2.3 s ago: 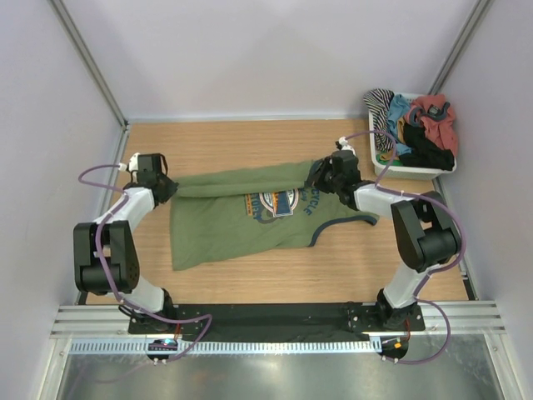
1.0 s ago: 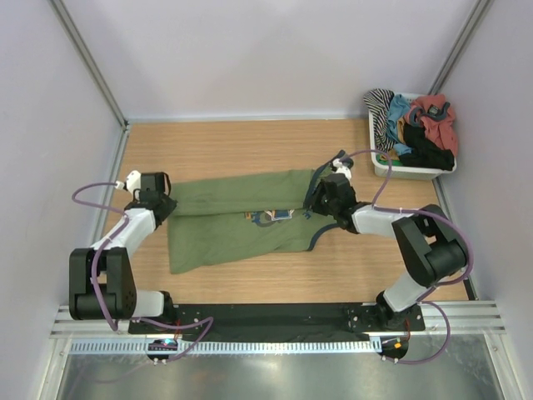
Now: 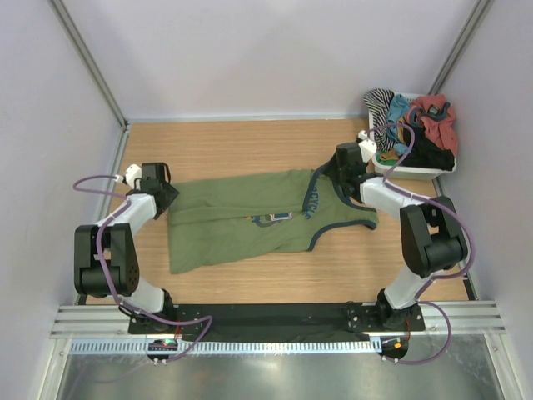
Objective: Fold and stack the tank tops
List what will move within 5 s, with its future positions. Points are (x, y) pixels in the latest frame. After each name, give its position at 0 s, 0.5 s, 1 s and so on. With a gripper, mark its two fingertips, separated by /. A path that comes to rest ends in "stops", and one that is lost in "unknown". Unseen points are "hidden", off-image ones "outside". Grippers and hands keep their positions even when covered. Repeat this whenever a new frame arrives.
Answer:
green tank top with navy trim: (259, 217) (259, 217) (259, 217) (259, 217) (259, 217) (259, 215) (261, 212) (260, 212) (258, 211) (258, 209) (266, 188)
robot's left gripper: (158, 210)/(170, 196) (158, 204)/(170, 191) (157, 204)/(169, 192) (156, 204)/(168, 191) (164, 196)/(175, 185) (175, 186)/(175, 185) (173, 186)/(173, 186) (173, 185)/(173, 184) (173, 182)/(173, 181) (175, 179)/(175, 179) (181, 163)/(189, 155)
robot's right gripper: (328, 169)/(342, 177) (330, 152)/(343, 162) (341, 158)/(344, 160) (352, 156)/(352, 157) (349, 150)/(349, 151) (348, 151)/(348, 151) (360, 155)/(361, 155) (352, 156)/(362, 166) (317, 172)/(329, 177) (317, 172)/(319, 173) (323, 152)/(334, 157)

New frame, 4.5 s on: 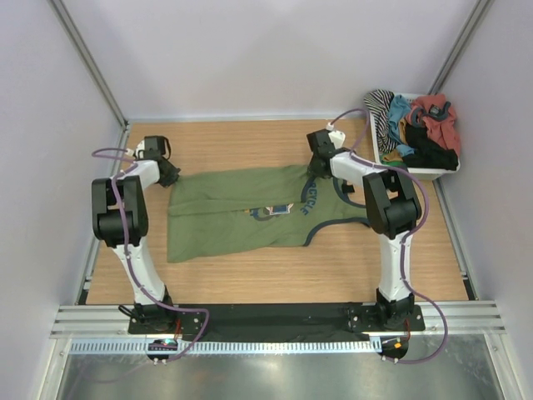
green tank top with navy trim: (258, 210) (266, 188) (266, 188) (266, 188) (266, 188) (266, 188) (266, 188) (267, 186) (269, 185) (270, 182) (270, 178)
robot's left gripper: (174, 180)/(175, 180) (182, 163)/(188, 156) (177, 174)/(191, 161) (180, 221)/(193, 210) (177, 230)/(190, 220) (178, 239)/(187, 232) (180, 232)/(183, 229) (179, 225)/(179, 225) (179, 216)/(179, 216) (182, 201)/(182, 200) (178, 178)/(179, 177)
robot's right gripper: (316, 172)/(319, 173) (323, 152)/(333, 157) (316, 170)/(327, 174) (311, 221)/(322, 222) (310, 221)/(311, 221) (312, 219)/(313, 219) (312, 219)/(312, 219) (315, 218)/(316, 218) (324, 209)/(325, 209) (314, 181)/(315, 182) (314, 166)/(315, 166)

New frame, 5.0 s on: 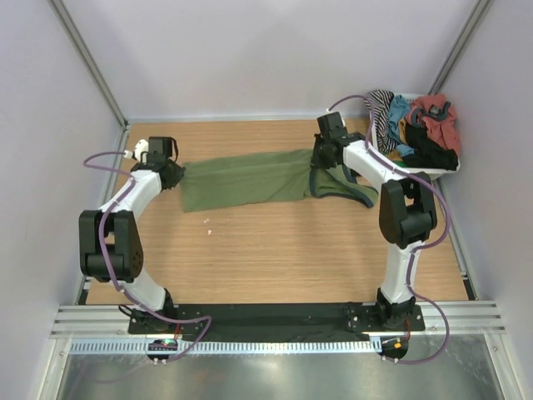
green tank top with navy trim: (270, 177) (269, 177) (269, 177) (266, 177) (258, 177) (254, 178) (253, 177) (257, 178) (263, 182) (266, 188) (266, 188)
robot's left gripper: (178, 178)/(179, 177) (181, 172)/(183, 169) (177, 177)/(190, 164) (188, 178)/(193, 173) (182, 178)/(182, 178) (165, 186)/(165, 185) (164, 186)/(165, 186) (169, 199)/(169, 199) (183, 212)/(183, 212) (194, 225)/(195, 225) (196, 228)/(197, 227)
robot's right gripper: (314, 166)/(315, 166) (307, 161)/(315, 163) (317, 175)/(329, 178) (325, 201)/(337, 205) (347, 197)/(360, 204) (347, 187)/(357, 193) (352, 169)/(352, 169) (354, 151)/(354, 151) (340, 134)/(355, 145) (329, 156)/(343, 166) (319, 168)/(326, 173)

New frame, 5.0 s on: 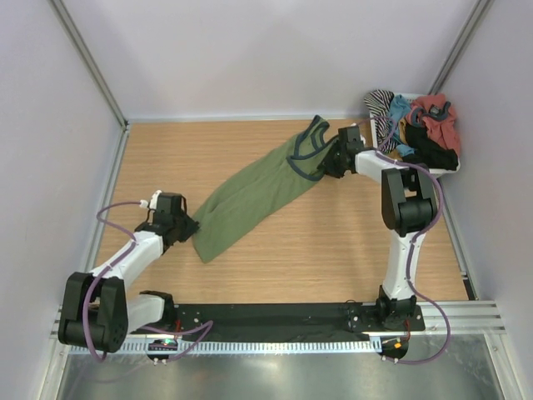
green tank top with navy trim: (266, 188) (279, 190) (286, 198) (286, 198) (286, 198) (285, 201) (284, 212) (284, 208) stops
robot's left gripper: (196, 228)/(197, 227) (220, 241)/(220, 241) (215, 264)/(240, 253) (226, 232)/(244, 228) (237, 221)/(249, 220) (250, 226)/(250, 226) (246, 248)/(260, 245) (229, 223)/(247, 217) (232, 200)/(248, 194) (239, 239)/(258, 237) (247, 270)/(264, 270)
robot's right gripper: (319, 168)/(326, 173) (329, 153)/(329, 153) (328, 150)/(329, 151) (328, 150)/(328, 151) (326, 151)/(326, 151) (326, 151)/(326, 152) (304, 153)/(305, 153) (301, 146)/(304, 147) (300, 143)/(312, 149) (307, 189)/(318, 192) (308, 261)/(321, 261)

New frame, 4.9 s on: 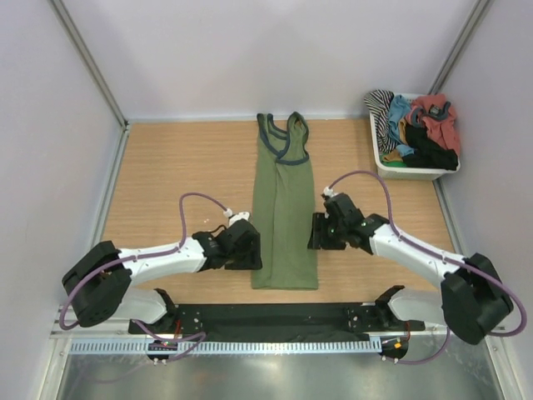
green tank top with navy trim: (285, 205) (285, 205) (285, 205) (285, 205) (284, 192) (283, 179) (282, 172) stops
robot's left gripper: (244, 265)/(261, 264) (245, 280)/(260, 279) (250, 286)/(262, 285) (259, 286)/(259, 286) (262, 255)/(263, 255) (259, 200)/(259, 199) (256, 172)/(256, 172) (261, 170)/(261, 170) (249, 171)/(267, 166) (242, 182)/(262, 176) (254, 204)/(262, 202)
robot's right gripper: (309, 246)/(322, 246) (305, 275)/(318, 275) (310, 285)/(317, 285) (312, 284)/(313, 285) (306, 250)/(307, 250) (313, 192)/(313, 192) (306, 165)/(307, 165) (310, 165)/(311, 165) (302, 154)/(316, 155) (310, 182)/(323, 184) (308, 210)/(314, 211)

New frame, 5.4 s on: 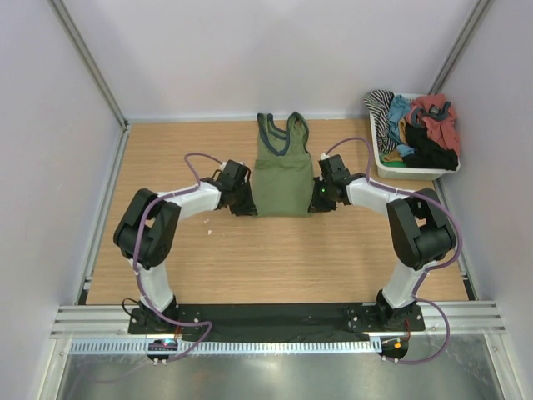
green tank top with navy trim: (283, 168) (283, 168) (283, 169) (282, 183) (280, 203) (277, 215) stops
robot's left gripper: (253, 214)/(257, 213) (249, 216)/(261, 213) (258, 213)/(261, 212) (259, 232)/(259, 232) (254, 249)/(255, 249) (249, 257)/(250, 257) (245, 267)/(246, 267) stops
robot's right gripper: (310, 210)/(311, 210) (311, 212)/(312, 213) (311, 213)/(311, 213) (315, 225)/(315, 225) (312, 250)/(312, 250) (312, 250)/(319, 249) (266, 231)/(266, 231) (248, 231)/(248, 231) (248, 218)/(248, 218) (254, 198)/(254, 198) (267, 203)/(269, 204)

